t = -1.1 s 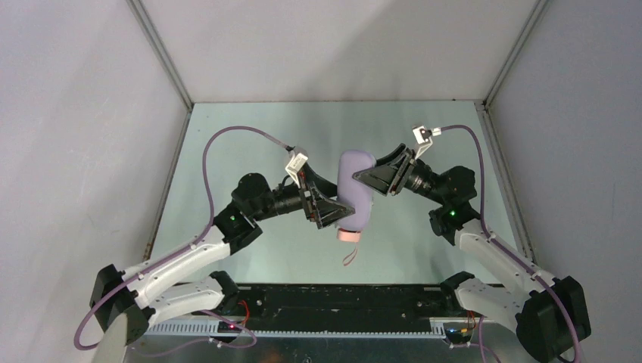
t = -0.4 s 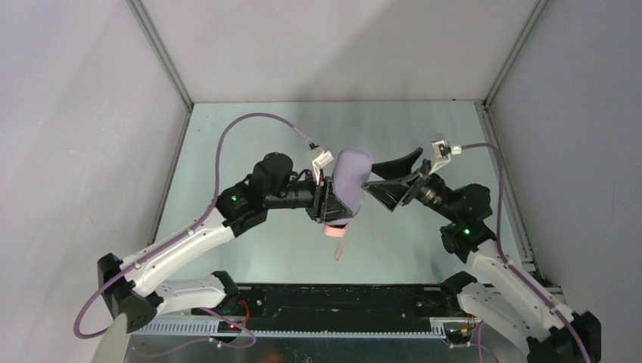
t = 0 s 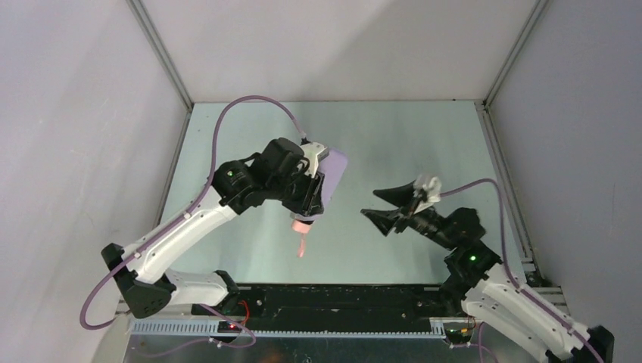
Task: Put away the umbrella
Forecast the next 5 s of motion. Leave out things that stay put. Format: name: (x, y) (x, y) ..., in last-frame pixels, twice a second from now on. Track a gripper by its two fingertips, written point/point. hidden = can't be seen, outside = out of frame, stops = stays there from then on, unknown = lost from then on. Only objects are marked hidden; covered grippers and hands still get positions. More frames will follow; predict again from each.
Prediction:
folded umbrella in lavender sleeve: (321, 190) (313, 196) (313, 197) (312, 198) (308, 200) (309, 186) (310, 171) (319, 164) (322, 188) (316, 189) (301, 191)
robot's left gripper: (313, 204)/(322, 210) (301, 210)/(311, 215) (302, 211)/(312, 217) (301, 211)/(310, 217) (300, 223)/(309, 228) (306, 213)/(315, 216) (312, 184)/(320, 186) (317, 162)/(326, 166) (324, 200)/(333, 205) (314, 198)/(337, 209) (292, 188)/(317, 196)
robot's right gripper: (361, 208)/(371, 192) (331, 215)/(339, 200) (318, 206)/(323, 196) (317, 208)/(317, 208) (313, 227)/(313, 227) (309, 232)/(309, 232) (330, 230)/(338, 213) (364, 206)/(378, 192) (364, 216)/(376, 202) (376, 204)/(399, 192) (388, 196)/(412, 191)

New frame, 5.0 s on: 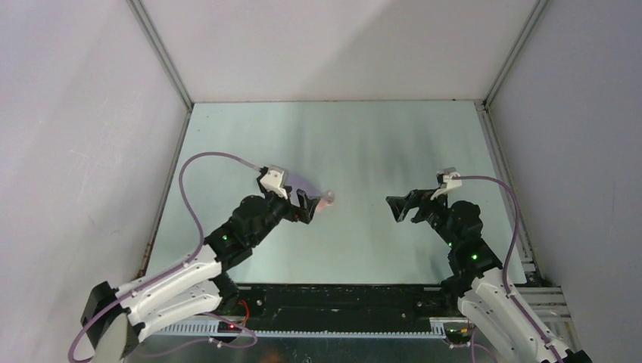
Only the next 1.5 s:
folded umbrella in lavender sleeve: (302, 191) (288, 193) stops
robot's left gripper: (293, 188)/(318, 197) (263, 187)/(290, 184) (208, 197)/(236, 186) (206, 190)/(233, 183)
robot's right gripper: (388, 196)/(412, 191) (404, 189)/(430, 189) (432, 185)/(459, 190) (427, 185)/(454, 187)

